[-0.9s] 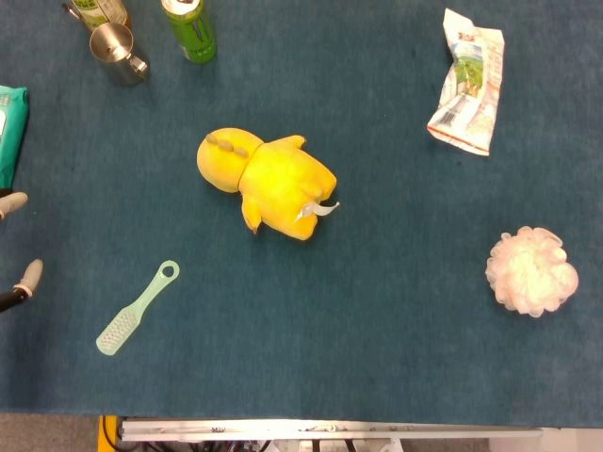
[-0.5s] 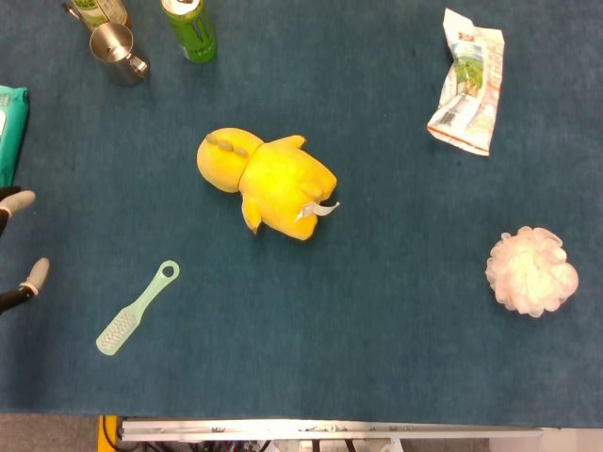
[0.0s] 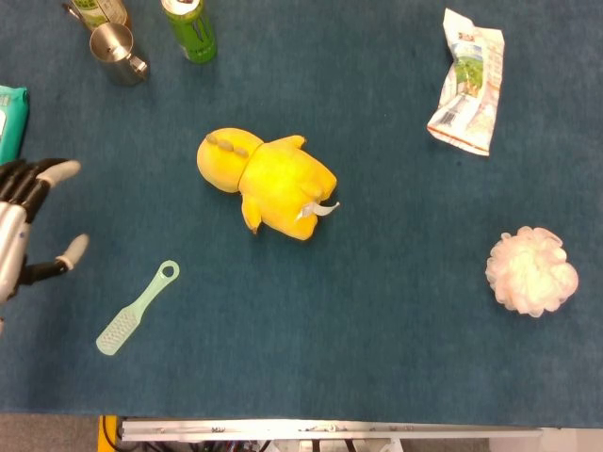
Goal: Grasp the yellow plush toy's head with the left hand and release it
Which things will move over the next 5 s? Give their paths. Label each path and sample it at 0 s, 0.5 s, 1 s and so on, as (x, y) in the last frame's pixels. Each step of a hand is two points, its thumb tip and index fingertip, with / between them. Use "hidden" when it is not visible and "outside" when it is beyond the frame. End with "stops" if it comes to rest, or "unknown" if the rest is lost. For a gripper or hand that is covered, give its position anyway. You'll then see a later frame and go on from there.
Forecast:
left robot hand: (86, 236)/(78, 166) (159, 214)/(145, 127) (175, 170)/(174, 108) (203, 159)/(196, 105) (232, 156)/(225, 105) (236, 182)/(229, 126) (240, 170)/(234, 110) (249, 168)/(241, 107) (244, 189)/(238, 127) (248, 180)/(242, 117) (247, 185)/(242, 123)

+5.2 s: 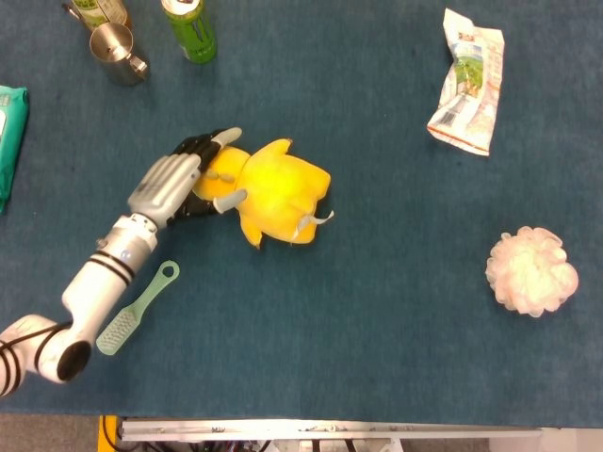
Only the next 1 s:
left robot hand: (245, 193)/(240, 131) (203, 198)/(191, 117) (92, 221)/(56, 132)

